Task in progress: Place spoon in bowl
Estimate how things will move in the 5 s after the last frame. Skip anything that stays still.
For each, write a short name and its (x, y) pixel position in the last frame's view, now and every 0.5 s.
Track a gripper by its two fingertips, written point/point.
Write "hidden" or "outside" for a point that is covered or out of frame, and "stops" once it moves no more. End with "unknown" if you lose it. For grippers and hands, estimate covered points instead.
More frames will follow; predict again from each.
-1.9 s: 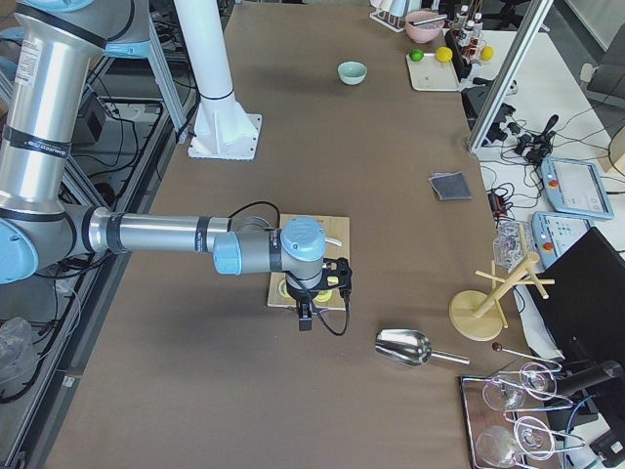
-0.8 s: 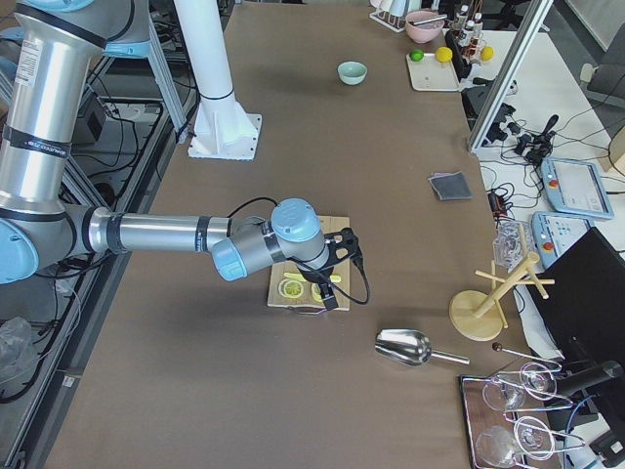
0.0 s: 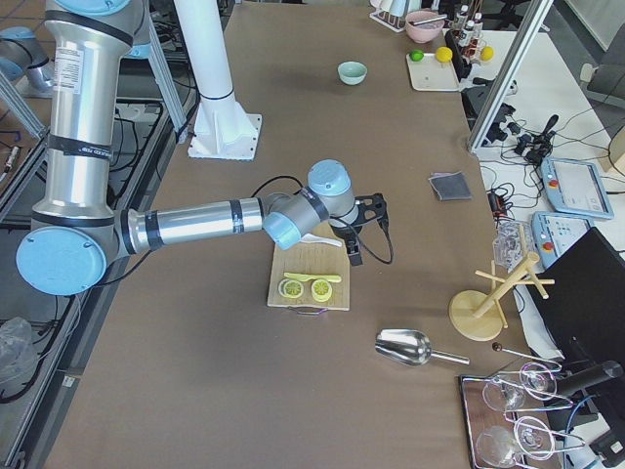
light green bowl: (353, 72) (353, 72) (354, 73) (355, 74) (356, 77) (354, 95) (349, 111) (340, 125) (335, 133) stops
robot's left gripper: outside (359, 26)/(354, 31) (359, 57)/(356, 62) (356, 71)/(355, 74) (356, 76)/(356, 76) (357, 91)/(357, 91) (342, 114)/(342, 115) (335, 119)/(336, 122) (354, 77)/(355, 83) (359, 46)/(356, 52) (358, 42)/(355, 49)
robot's right gripper: (353, 234)/(358, 262) (358, 210)/(360, 235) (352, 195)/(350, 219) (346, 201)/(342, 223) (343, 202)/(339, 224) (340, 207)/(336, 229) (336, 211)/(333, 232) (335, 212)/(331, 234) (329, 218)/(327, 239) (324, 230)/(322, 246) (322, 233)/(320, 246)

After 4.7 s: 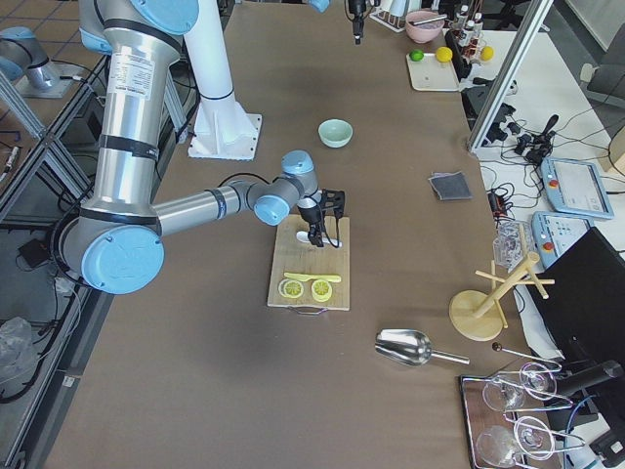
white spoon: (316, 238) (316, 237) (316, 236) (320, 218) (326, 183) (333, 149) (337, 133) (338, 139) (338, 139) hidden hidden
robot's left gripper: (359, 43)/(356, 49) (358, 42)/(355, 49) (358, 42)/(356, 49) (359, 43)/(356, 49) (358, 43)/(356, 49) (358, 43)/(355, 50) (358, 44)/(355, 50) (358, 44)/(355, 50) (362, 23)/(358, 30) outside outside
robot's right gripper: (323, 232)/(321, 246) (322, 235)/(320, 247) (324, 238)/(323, 245) (325, 231)/(324, 235) (333, 186)/(331, 190) (338, 142)/(336, 144) (344, 129)/(340, 135) (348, 121)/(340, 136) (355, 146)/(355, 163) (353, 198)/(361, 220) (325, 261)/(332, 291)

